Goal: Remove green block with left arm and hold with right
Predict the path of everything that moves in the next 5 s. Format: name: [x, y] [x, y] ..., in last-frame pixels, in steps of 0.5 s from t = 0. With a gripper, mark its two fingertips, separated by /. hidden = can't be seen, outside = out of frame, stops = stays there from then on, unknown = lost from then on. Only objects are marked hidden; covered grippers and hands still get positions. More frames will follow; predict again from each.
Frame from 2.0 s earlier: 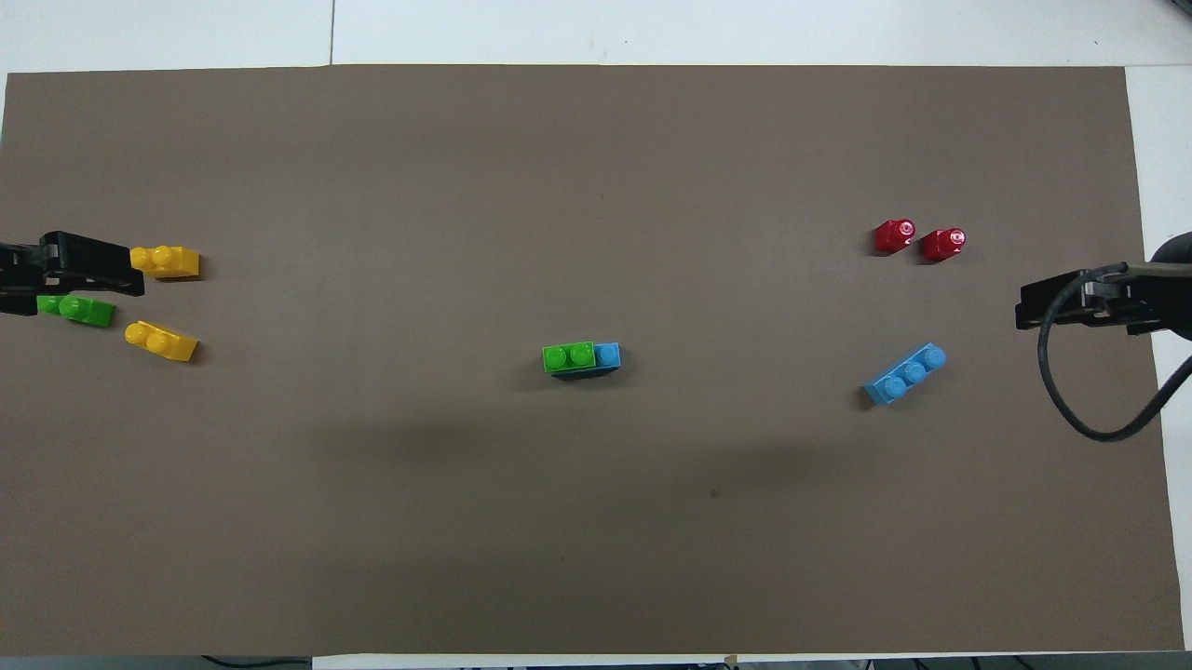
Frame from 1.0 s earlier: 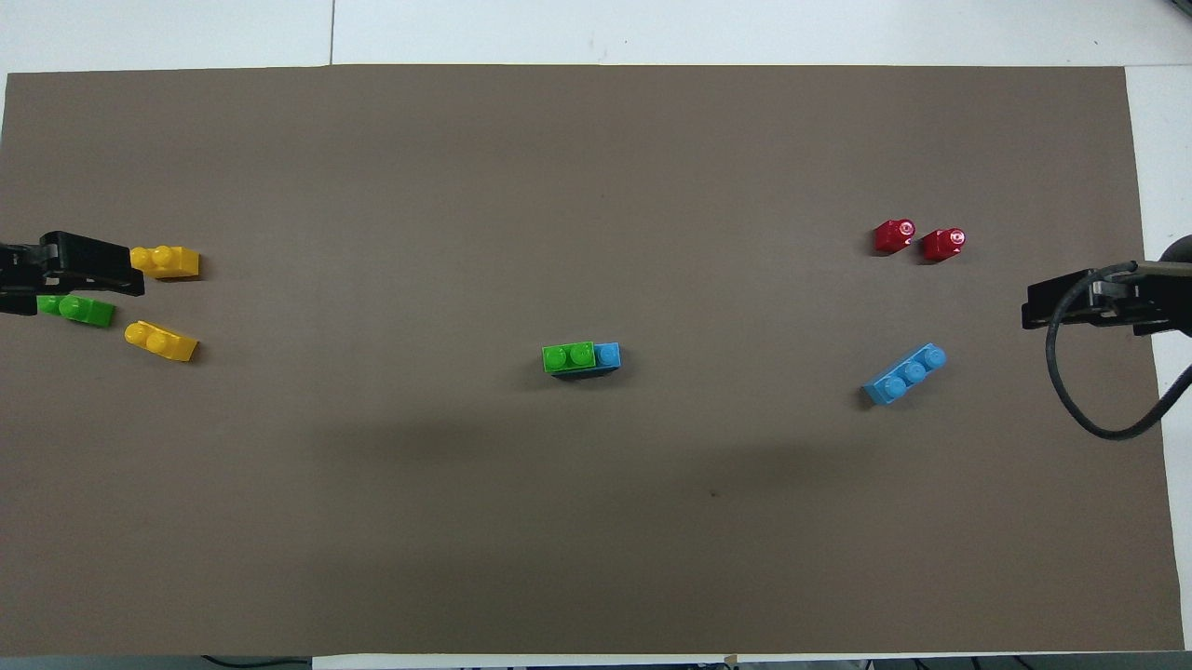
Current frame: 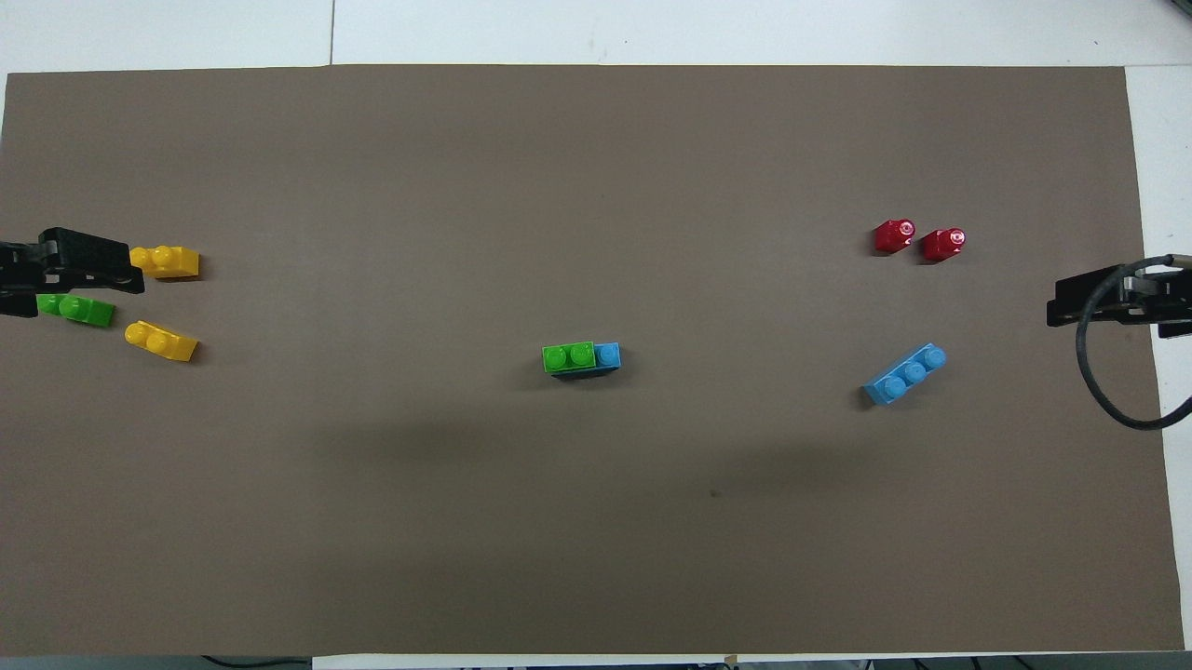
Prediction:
robot's left gripper: [130, 279]/[30, 302] [169, 274]/[76, 317] [315, 297]/[247, 366] [402, 333]/[372, 420] [443, 343]/[443, 429] [494, 339]/[502, 418] [512, 323]/[525, 398] [523, 310]/[541, 381] [538, 311]/[554, 378] stops
robot's right gripper: [1160, 325]/[1056, 314] [1092, 359]/[1013, 293] [955, 393]/[910, 312] [873, 394]/[844, 314] [790, 390]/[775, 313] [728, 387]/[717, 314] [682, 383]/[676, 313] [649, 387]/[646, 322] [622, 395]/[621, 329] [609, 398]/[610, 333] [604, 400]/[605, 335]

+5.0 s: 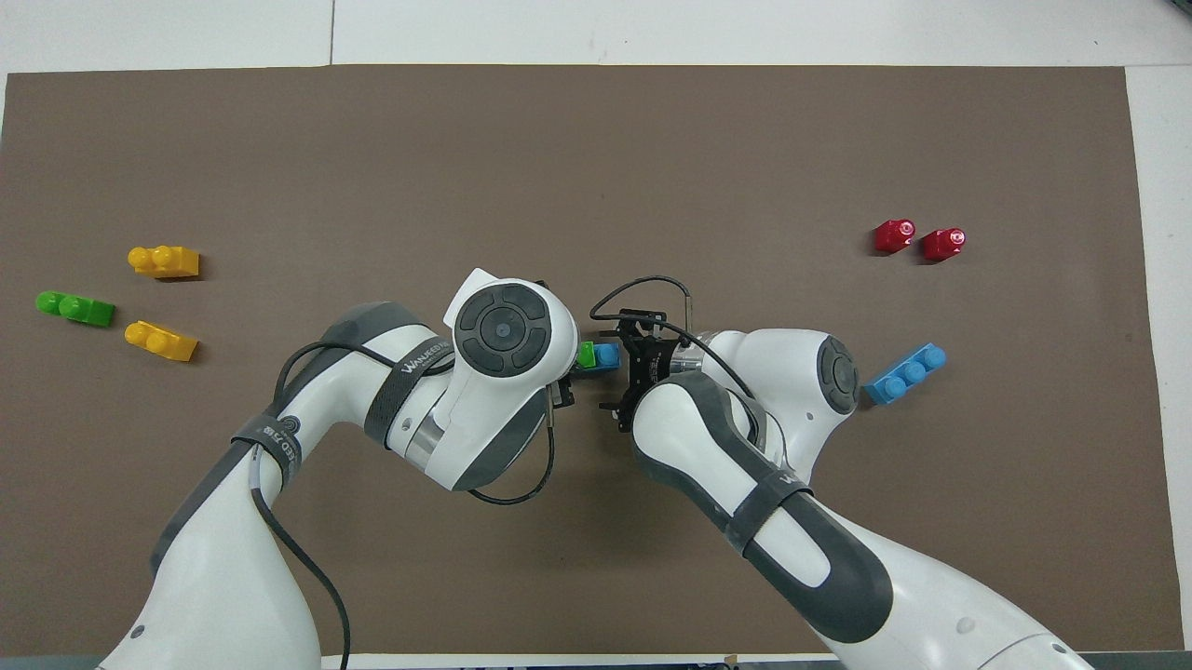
green block: [570, 356] [570, 356] [570, 361] [569, 353] [567, 344] [543, 332] [389, 301] [250, 280] [224, 273] [241, 273] [244, 274]
long blue block: [583, 359] [583, 359] [583, 365] [583, 363] [583, 361] [583, 359] [583, 359] [635, 337] [744, 324] [830, 325] [853, 324]
robot's left gripper: [544, 314]/[558, 374] [544, 314]/[559, 374] [546, 317]/[559, 373] [559, 339]/[565, 365] [554, 333]/[558, 360] [505, 310]/[509, 339] [375, 281]/[370, 309] [223, 254]/[209, 279] [220, 250]/[205, 272] [241, 251]/[227, 271] [239, 251]/[224, 269]
robot's right gripper: [605, 400]/[605, 335] [604, 397]/[603, 337] [600, 377]/[600, 352] [606, 368]/[606, 344] [601, 363]/[601, 339] [599, 372]/[599, 348] [600, 372]/[600, 348] [640, 348]/[640, 324] [768, 325]/[764, 301] [858, 332]/[852, 309] [868, 326]/[861, 303]

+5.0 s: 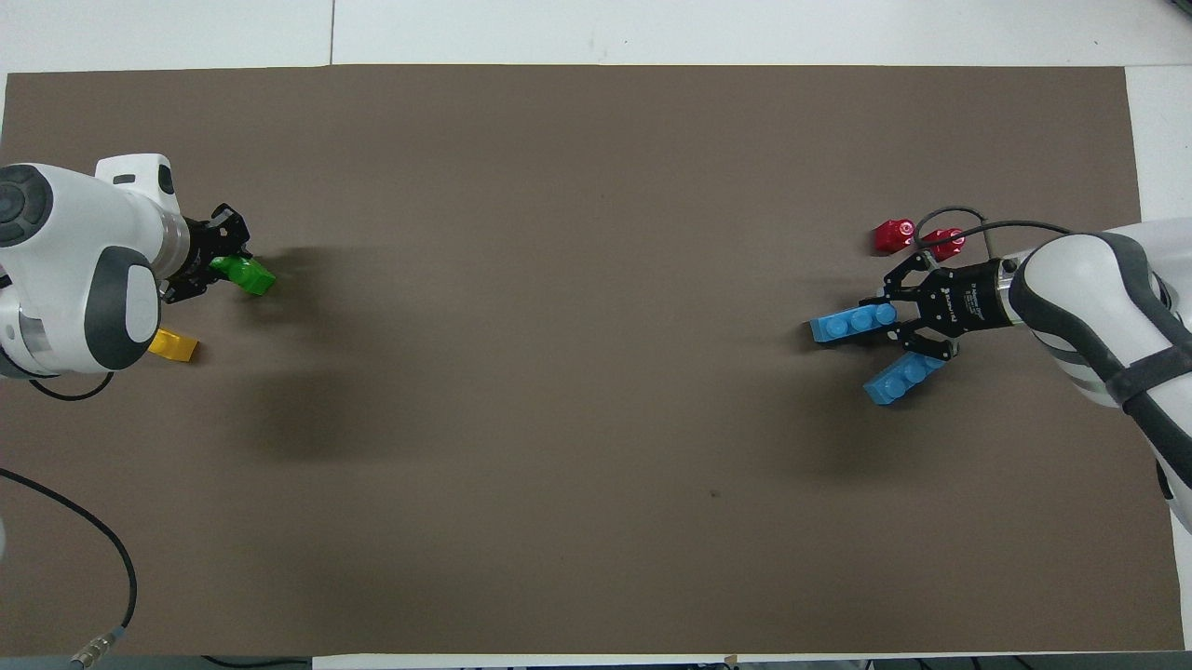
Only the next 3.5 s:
robot's left gripper: [239, 251]/[224, 269] [238, 227]/[200, 272] [212, 203]/[153, 246] [165, 202]/[83, 228] [129, 233]/[30, 256] [122, 262]/[19, 288] [108, 269]/[1, 291] [114, 270]/[13, 295]
robot's right gripper: [868, 326]/[861, 303] [859, 326]/[852, 303] [862, 330]/[849, 288] [901, 326]/[879, 261] [985, 299]/[945, 233] [1052, 282]/[981, 234] [1125, 288]/[1032, 271] [1143, 295]/[1043, 286]

